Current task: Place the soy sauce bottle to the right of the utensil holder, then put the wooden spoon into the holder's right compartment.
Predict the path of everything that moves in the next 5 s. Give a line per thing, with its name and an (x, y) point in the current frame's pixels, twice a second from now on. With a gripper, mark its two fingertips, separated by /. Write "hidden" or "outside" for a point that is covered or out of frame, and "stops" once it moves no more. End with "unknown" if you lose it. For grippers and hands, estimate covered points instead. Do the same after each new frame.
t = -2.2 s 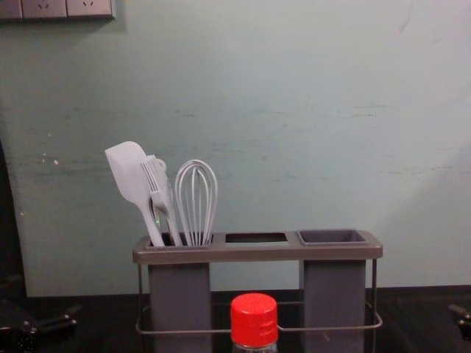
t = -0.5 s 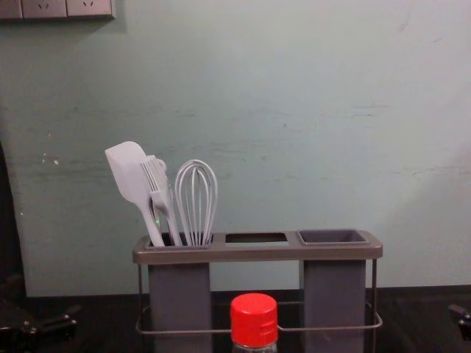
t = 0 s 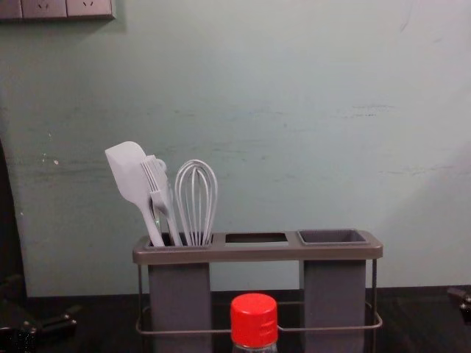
robot's right gripper: (455, 299)/outside (417, 352)/(466, 301) outside outside outside outside outside outside outside outside/(402, 351) (352, 178)/(402, 171)

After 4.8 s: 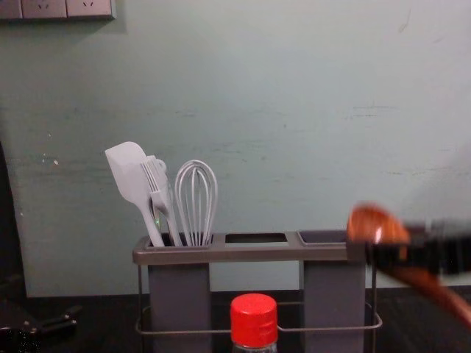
wooden spoon: (431, 288) (403, 175) (351, 124) (317, 126) (312, 151) (314, 175) (320, 201) (322, 224) (325, 229) (325, 229) (322, 249)
robot's right gripper: (353, 264)/(402, 246) (334, 105)/(386, 108) (292, 53)/(347, 52) (264, 65)/(313, 63) (260, 87)/(306, 84) (263, 111)/(308, 107) (271, 135)/(316, 132) (276, 161)/(320, 157) (283, 167)/(328, 164) (284, 167)/(329, 164) (280, 168)/(333, 163)

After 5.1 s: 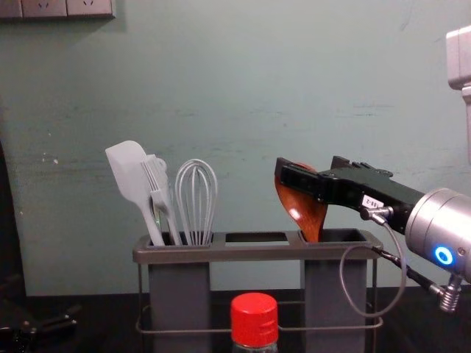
robot's right gripper: (280, 167)/(333, 163) (280, 167)/(333, 163) (280, 167)/(333, 163) (280, 167)/(333, 163) (283, 159)/(337, 155) (288, 138)/(343, 137) (314, 120)/(369, 119) (350, 131)/(395, 134) (356, 170)/(392, 171) (351, 237)/(378, 221) (315, 313)/(344, 269)

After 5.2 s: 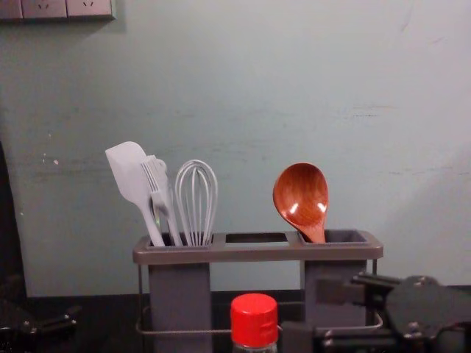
red-capped soy sauce bottle: (254, 342) (254, 342) (254, 342) (254, 342) (255, 341) (263, 336) (336, 328) (426, 320) (456, 310) (442, 301) (423, 298)
robot's right gripper: (288, 341)/(320, 290) outside/(278, 300) (208, 338)/(252, 287) (199, 348)/(244, 293) (203, 341)/(239, 297) (215, 328)/(232, 307) (273, 289)/(290, 272) (400, 272)/(416, 260) (429, 246)/(447, 238) (420, 232)/(438, 227) (394, 233)/(411, 228)

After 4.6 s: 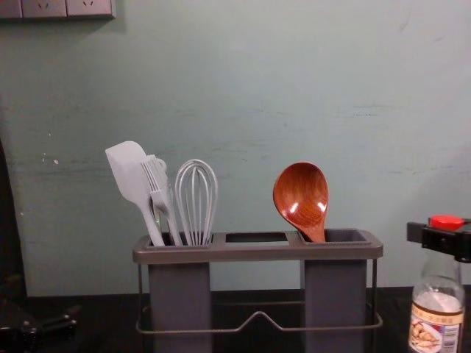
red-capped soy sauce bottle: (439, 299) (419, 298) (418, 298) (420, 302) (422, 305) stops
robot's right gripper: (412, 232)/(430, 227) (391, 233)/(408, 228) (388, 232)/(405, 225) (391, 239)/(409, 233) (394, 240)/(411, 234) (394, 240)/(411, 234) (383, 244)/(420, 231) (380, 245)/(425, 229) (394, 221)/(440, 207) (423, 197)/outside outside

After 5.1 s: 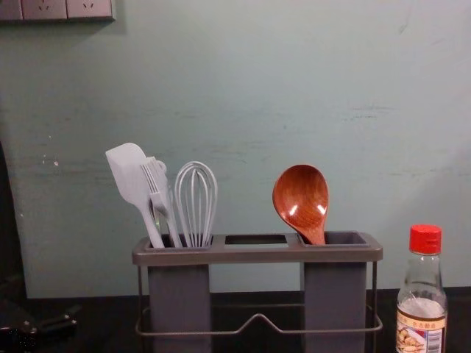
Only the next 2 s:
robot's right gripper: outside outside (469, 301)/outside (455, 298)/outside (456, 297)/outside

